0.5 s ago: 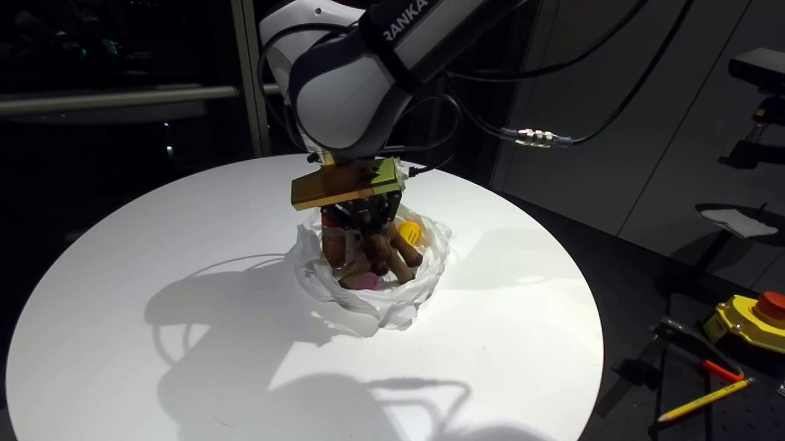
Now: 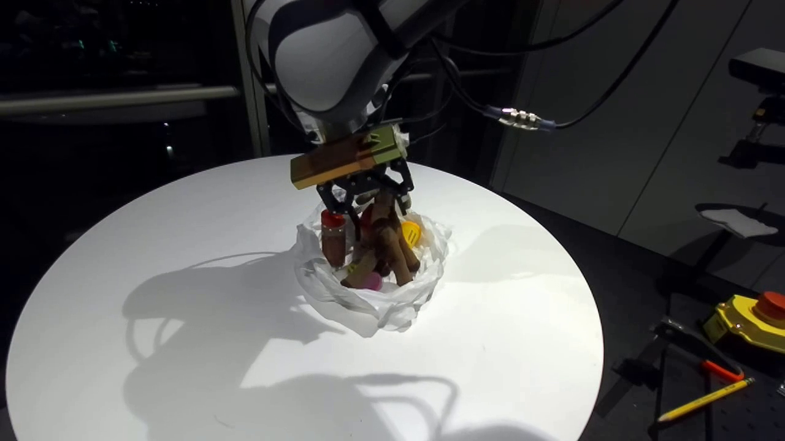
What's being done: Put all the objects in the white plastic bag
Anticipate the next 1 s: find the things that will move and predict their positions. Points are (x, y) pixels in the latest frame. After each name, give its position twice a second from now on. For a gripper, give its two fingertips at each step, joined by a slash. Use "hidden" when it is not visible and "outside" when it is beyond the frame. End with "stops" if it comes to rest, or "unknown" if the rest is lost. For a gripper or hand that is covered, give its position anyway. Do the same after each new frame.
gripper: (403, 211)/(362, 224) (428, 131)/(381, 160) (477, 68)/(440, 103)

